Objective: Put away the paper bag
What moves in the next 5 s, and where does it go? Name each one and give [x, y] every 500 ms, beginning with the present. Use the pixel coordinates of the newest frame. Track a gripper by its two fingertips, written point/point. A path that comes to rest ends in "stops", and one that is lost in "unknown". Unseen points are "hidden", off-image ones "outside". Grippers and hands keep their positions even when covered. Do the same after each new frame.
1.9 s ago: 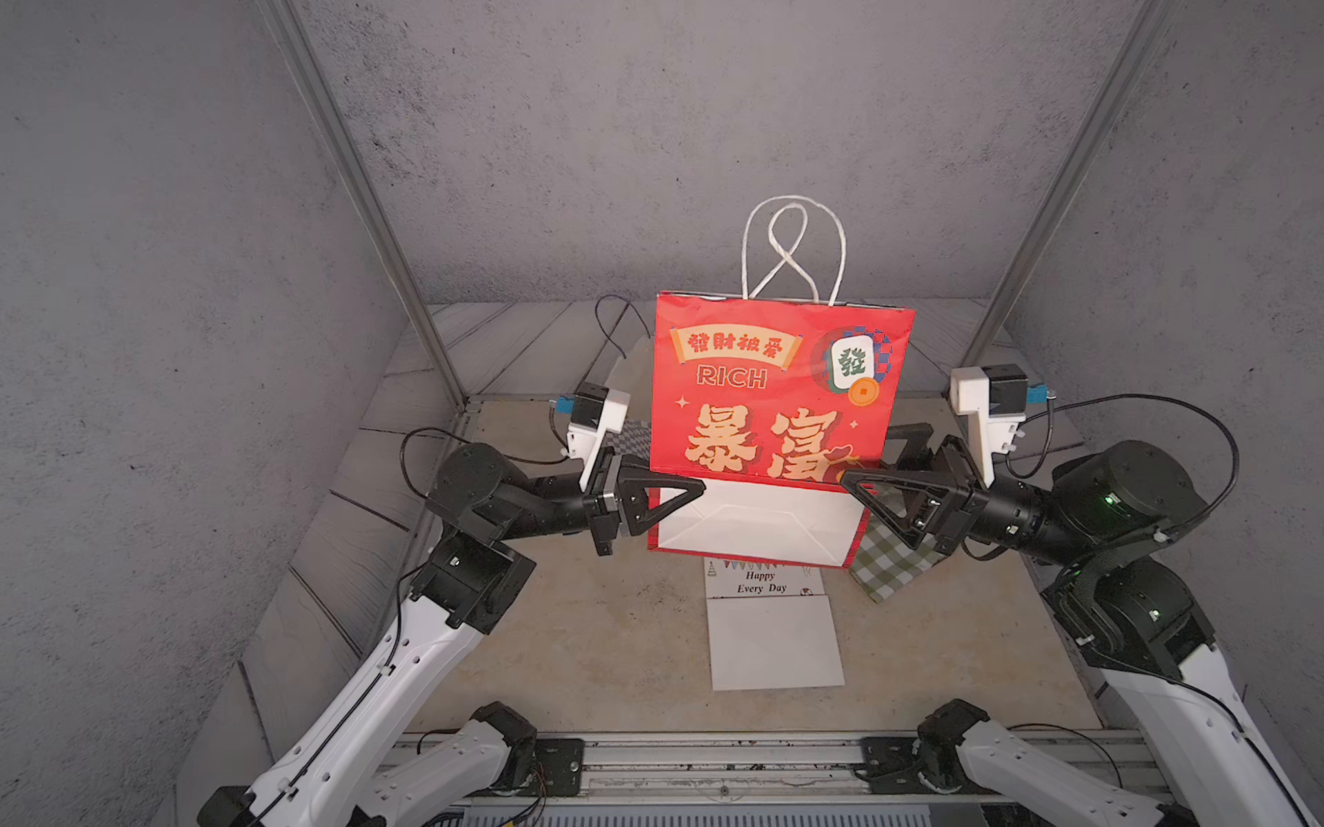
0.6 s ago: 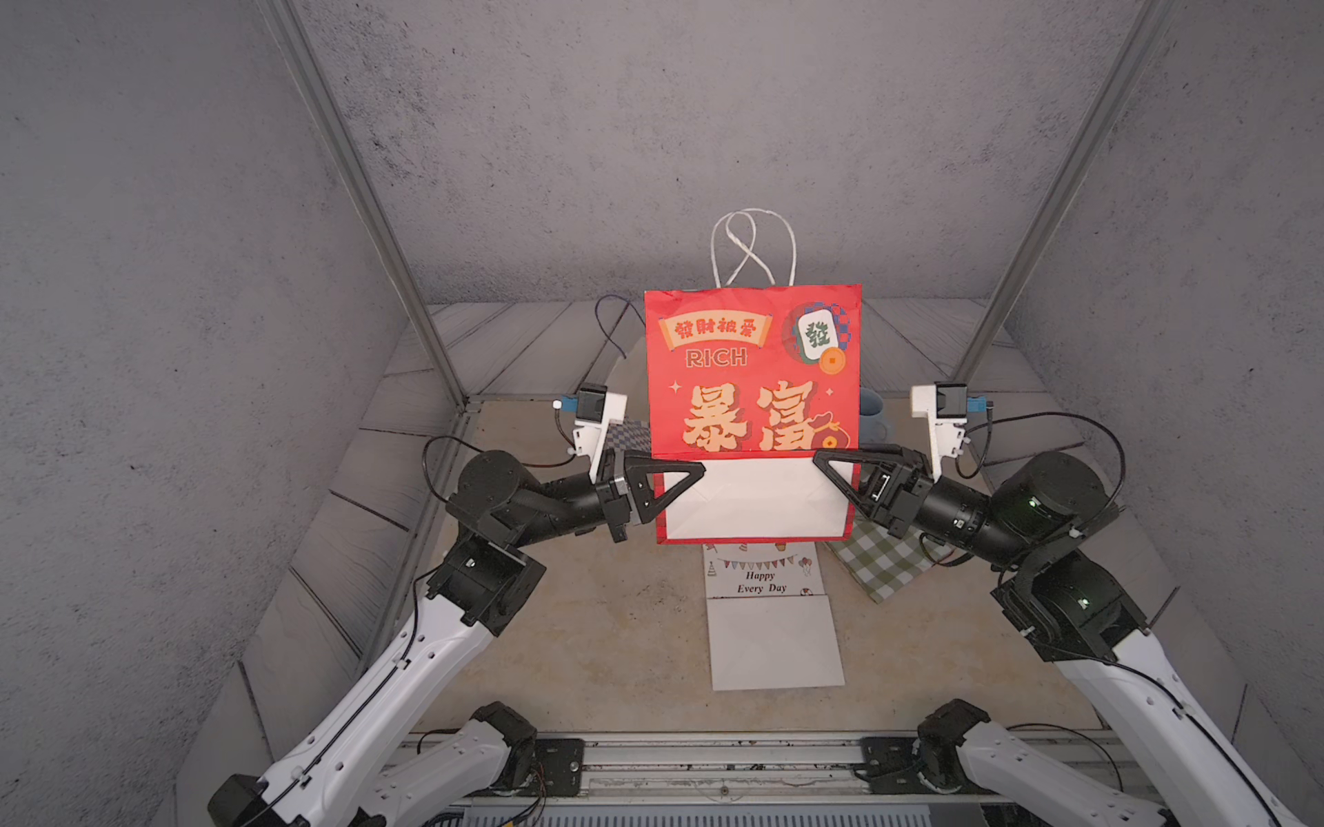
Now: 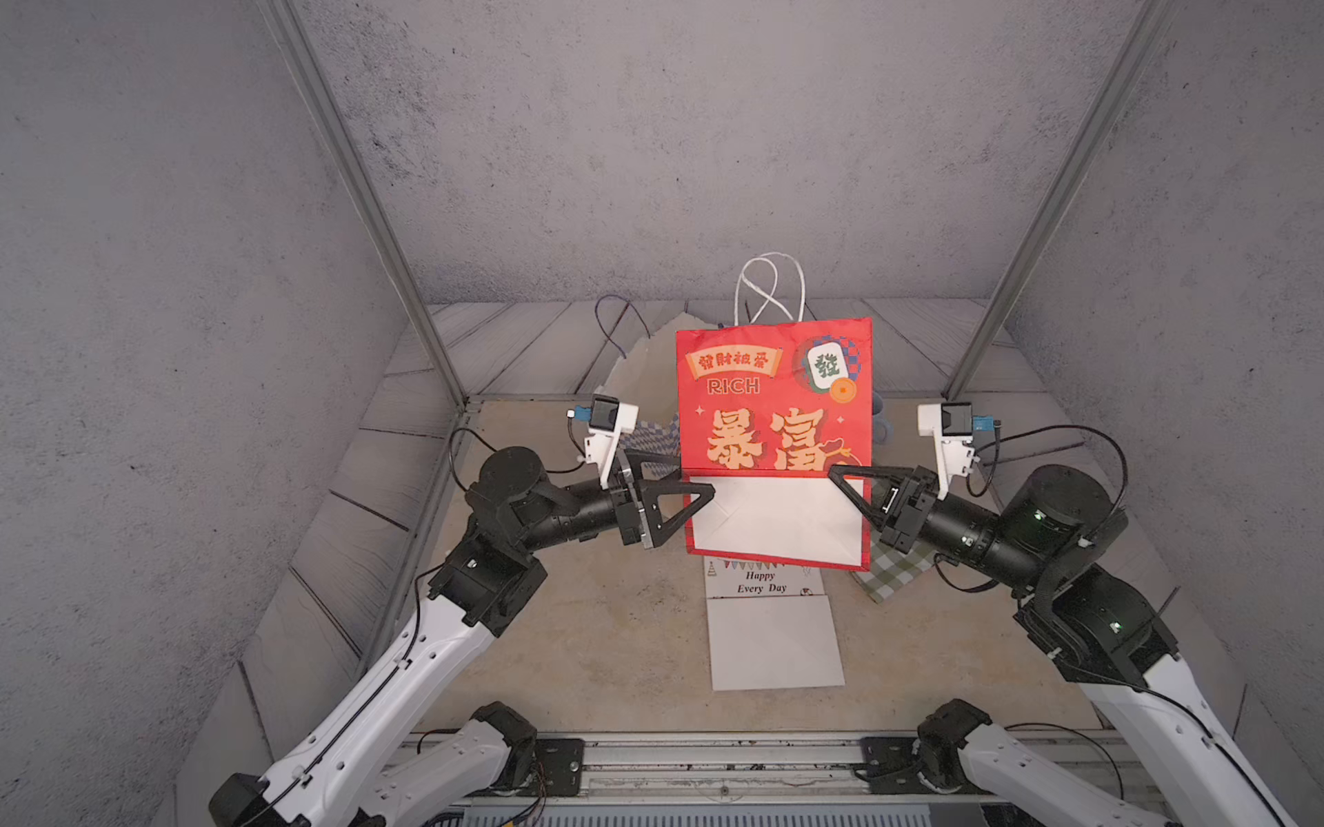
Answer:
red paper bag: [776, 440] [807, 546] [780, 561] [760, 573] [765, 575] [765, 588] [764, 600] stops
robot's left gripper: [691, 464]/[711, 490] [611, 481]/[662, 482] [575, 504]/[625, 487] [575, 509]/[624, 489] [592, 518]/[636, 497] [592, 519]/[635, 498] [594, 521]/[637, 501] [622, 572]/[656, 547] [652, 644]/[653, 643] [693, 652]/[695, 651] [703, 664]/[704, 664]
robot's right gripper: [834, 468]/[834, 467] [836, 544]/[837, 544] [791, 557]/[792, 558] [794, 563]/[795, 564] [798, 568]/[799, 568] [802, 586]/[803, 587] [803, 591]/[818, 600] [839, 586]/[868, 597] [863, 635]/[875, 641] [857, 647]/[865, 651] [838, 653]/[848, 657]

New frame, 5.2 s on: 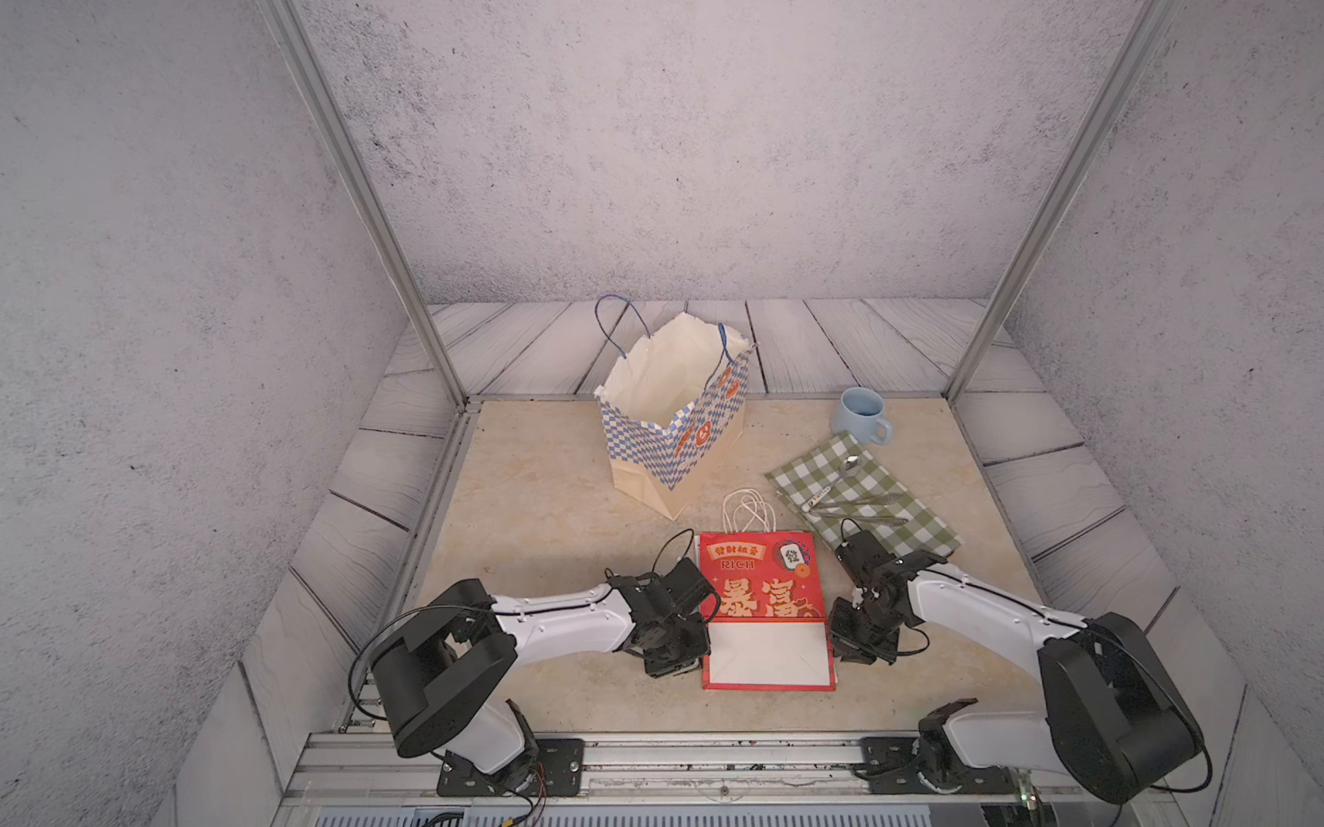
blue checkered paper bag: [674, 411] [674, 411] [674, 411] [674, 411] [674, 411] [674, 411] [674, 411] [668, 412] [648, 416] [603, 449] [595, 470]
robot's left gripper: [700, 667]/[701, 667] [676, 649]/[678, 649] [577, 536]/[578, 535] [551, 456]/[556, 453] [583, 431]/[616, 407] [598, 427]/[635, 400] [609, 417]/[628, 405] [614, 412]/[615, 411] [577, 418]/[579, 417] [532, 452]/[533, 451] [530, 469]/[532, 469]
robot's right gripper: [835, 653]/[844, 658] [865, 624]/[879, 631] [839, 523]/[859, 529] [809, 502]/[831, 506] [809, 494]/[833, 496] [807, 484]/[831, 487] [815, 480]/[840, 483] [824, 478]/[848, 480] [827, 478]/[852, 479] [786, 435]/[812, 434] [702, 420]/[736, 411]

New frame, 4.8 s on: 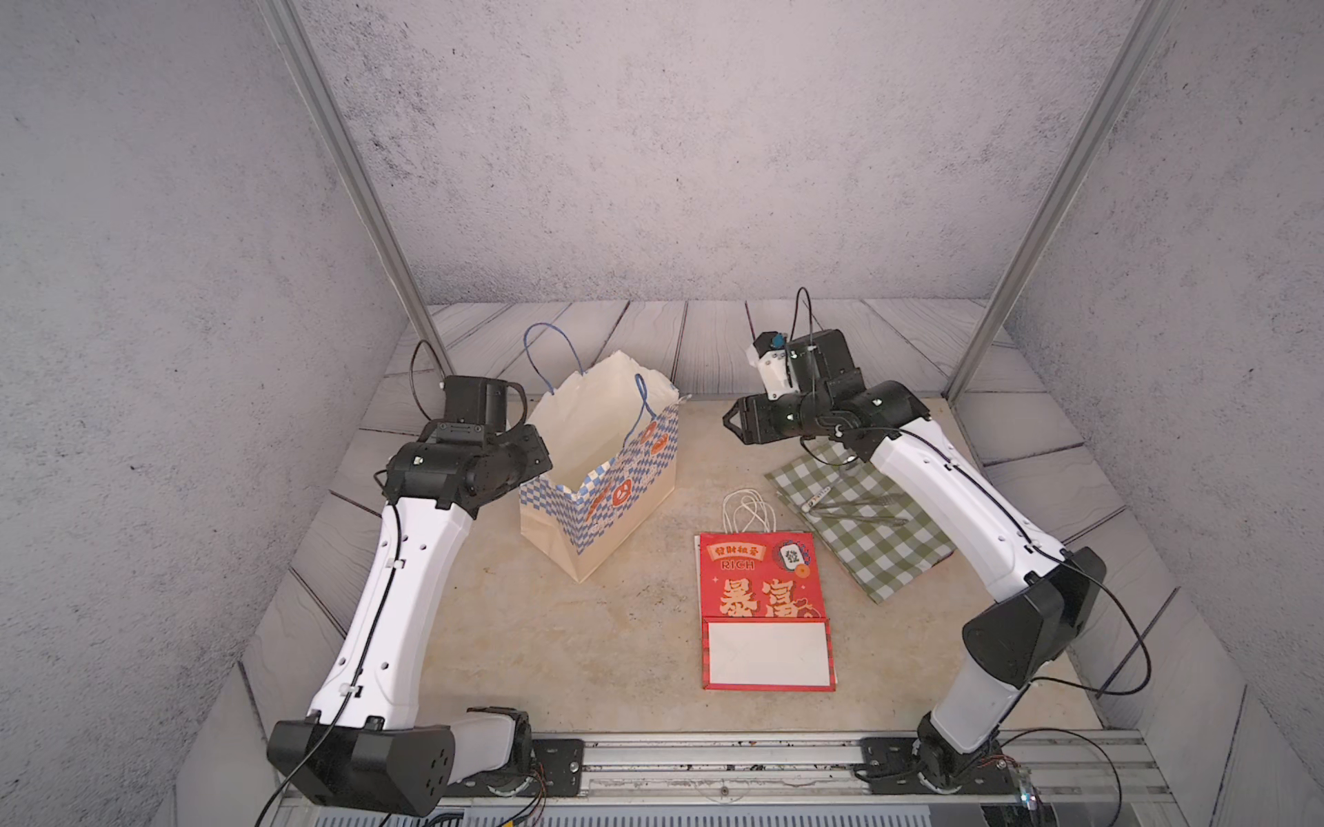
blue checkered paper bag: [598, 463] [590, 480] [590, 482] [590, 484] [590, 484] [590, 484] [606, 484] [622, 497] stops
robot's left gripper: [532, 459]/[533, 459] [522, 492]/[536, 486] [502, 448]/[551, 447] [583, 453]/[623, 486] [594, 440]/[626, 469] [611, 456]/[619, 464] [614, 474]/[615, 476] [621, 492]/[621, 493] [627, 492]/[627, 494] [629, 482]/[632, 497] [620, 458]/[633, 499]
robot's right gripper: [725, 420]/[756, 414] [689, 416]/[724, 407] [721, 415]/[759, 405] [761, 446]/[802, 434] [773, 449]/[816, 438] [775, 450]/[818, 439] [758, 451]/[799, 433] [702, 501]/[720, 468] [692, 502]/[704, 469] [693, 495]/[699, 480] [693, 490]/[694, 489]

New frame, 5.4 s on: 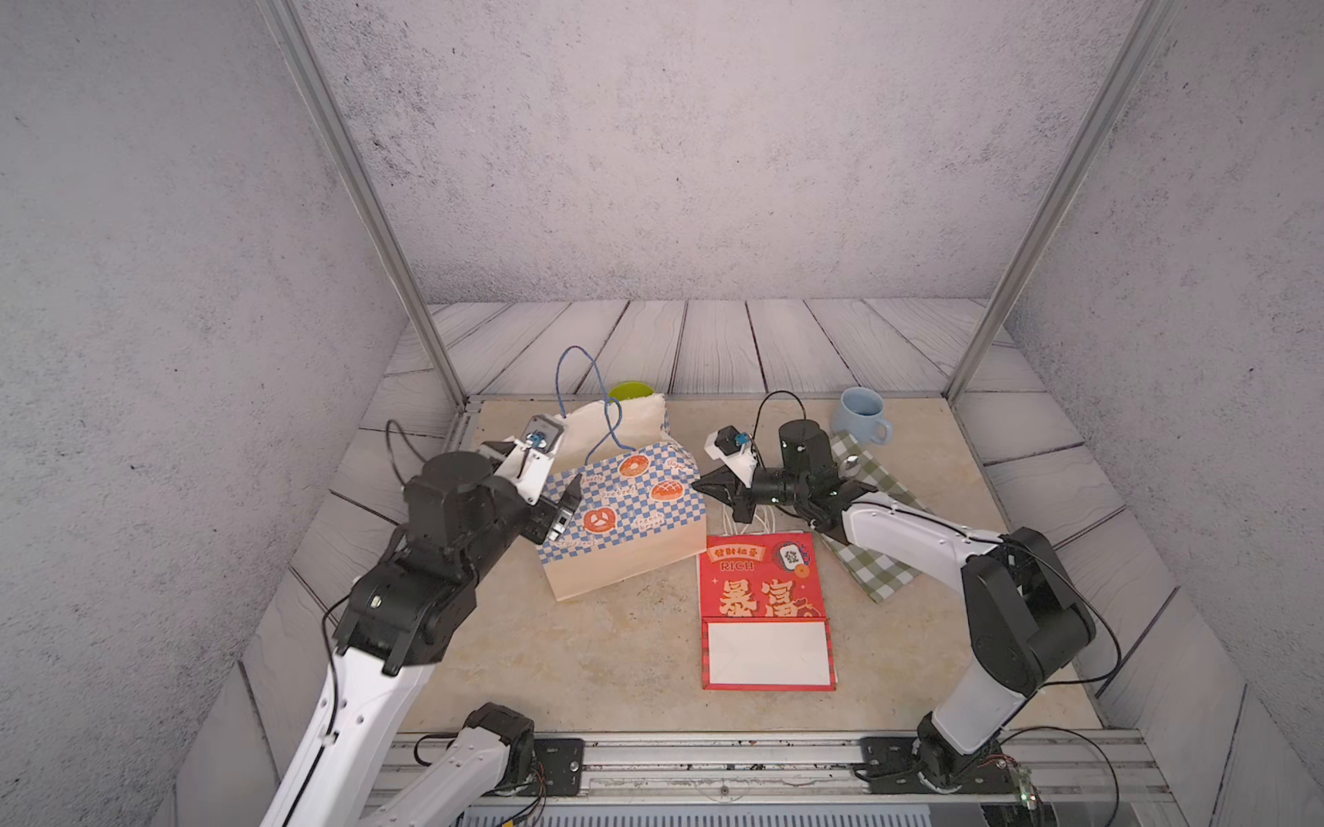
blue checkered paper bag: [614, 496] [607, 491] [604, 490] [602, 488] [600, 486] [598, 484] [599, 485] [598, 486] [594, 485] [589, 484] [592, 466]
robot's left gripper: [527, 446]/[581, 478] [488, 522]/[540, 522] [505, 504]/[546, 512] [524, 488]/[552, 503] [530, 489]/[546, 500] [532, 489]/[541, 496] [537, 487]/[546, 494] [539, 488]/[549, 495] [539, 487]/[550, 494] [523, 475]/[550, 491] [491, 463]/[547, 490]
robot's right gripper: [692, 486]/[693, 485] [691, 482]/[691, 481] [691, 481]/[691, 480] [686, 483]/[686, 482] [681, 486]/[682, 484] [678, 492]/[685, 466] [664, 471]/[675, 439] [660, 475]/[666, 451] [658, 473]/[661, 459] [657, 464]/[657, 462] [667, 439]/[668, 438]

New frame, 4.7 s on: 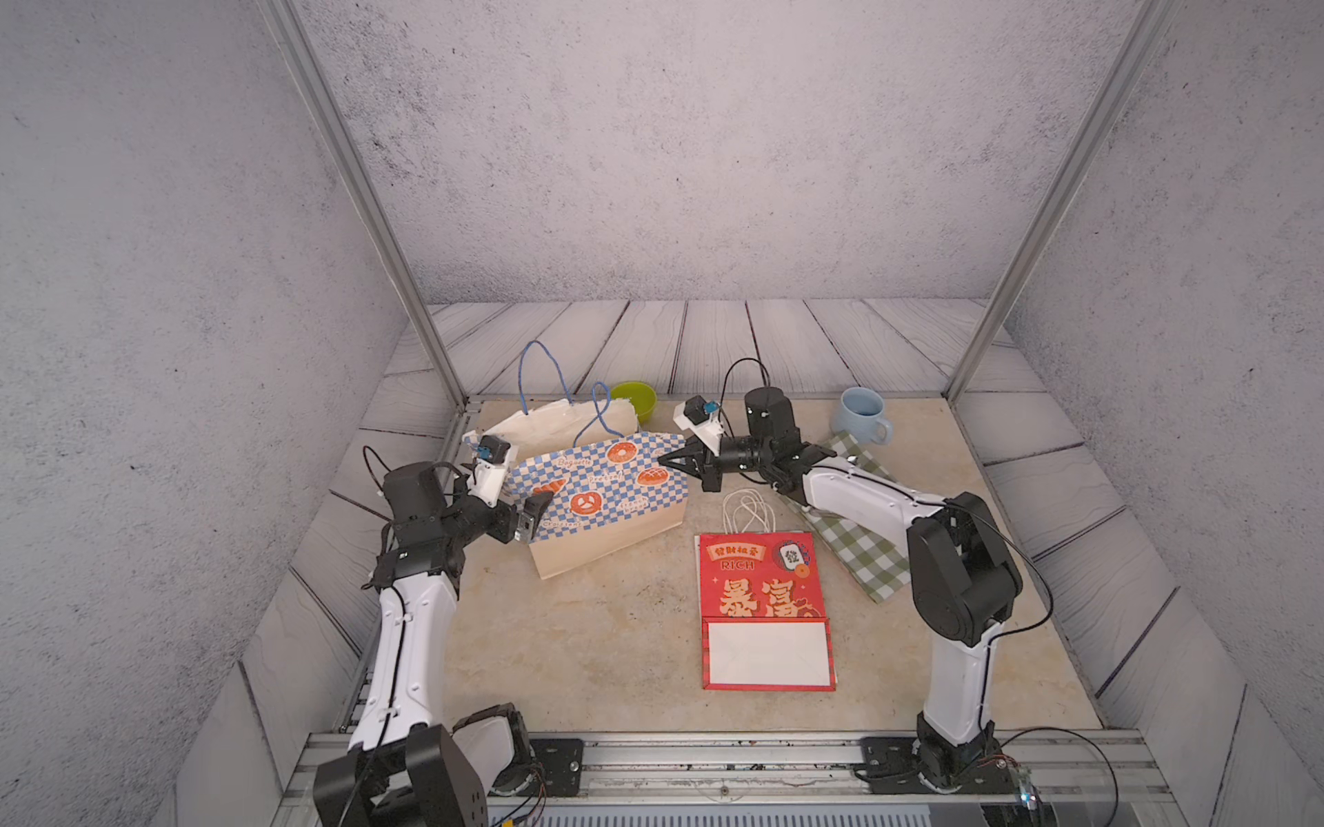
blue checkered paper bag: [587, 484] [598, 453] [703, 455] [712, 482] [720, 492] [726, 525] [724, 538] [722, 543] stops
robot's left gripper: [506, 470]/[553, 495] [495, 453]/[551, 481] [505, 433]/[557, 459] [591, 431]/[613, 474] [616, 450]/[627, 481] [634, 476]/[644, 495] [645, 487]/[653, 508] [652, 498]/[658, 519] [654, 501]/[660, 523] [660, 506]/[665, 528] [666, 512]/[669, 535]
robot's right gripper: [657, 460]/[657, 459] [690, 427]/[690, 426] [795, 446]/[796, 445] [822, 473]/[822, 471] [820, 473]/[820, 471] [809, 521]/[809, 520] [793, 535]/[803, 515] [784, 534]/[808, 490] [794, 539]/[810, 496] [777, 531]/[785, 497] [791, 518]/[812, 471]

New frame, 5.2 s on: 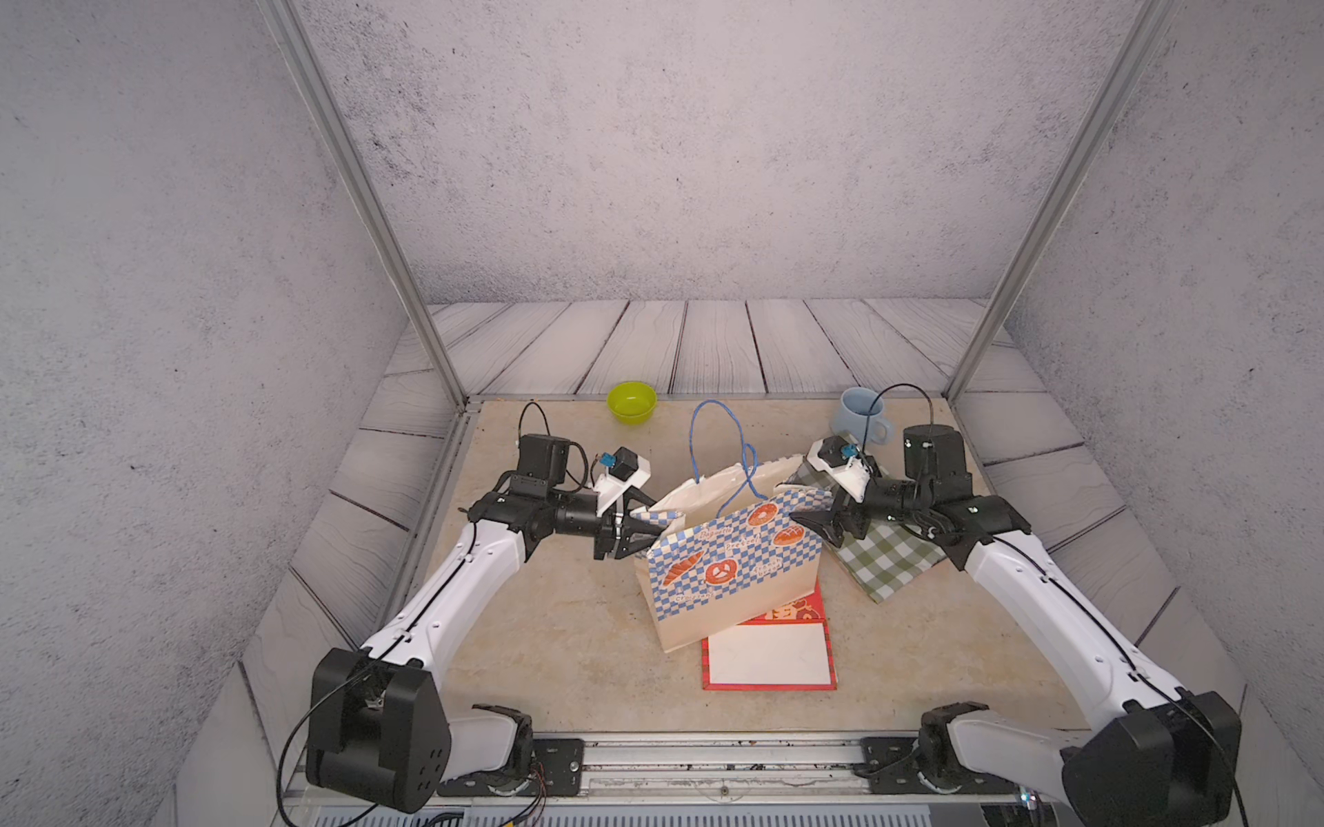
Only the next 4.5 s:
blue checkered paper bag: [728, 552] [730, 554] [727, 563] [726, 567] [724, 571] [721, 569] [716, 549] [716, 525] [726, 521] [728, 535]
robot's left gripper: [669, 513]/[671, 537] [671, 516]/[673, 540] [674, 515]/[676, 539] [677, 518]/[678, 541] [679, 517]/[679, 539] [666, 483]/[674, 525] [598, 445]/[636, 500] [602, 493]/[640, 546] [611, 473]/[648, 524] [645, 480]/[660, 528]
robot's right gripper: [792, 514]/[814, 467] [787, 498]/[792, 452] [786, 507]/[784, 469] [773, 512]/[772, 471] [771, 510]/[769, 485] [772, 503]/[771, 492] [774, 491]/[773, 488] [786, 482]/[786, 481] [801, 489]/[801, 487] [806, 495]/[806, 494]

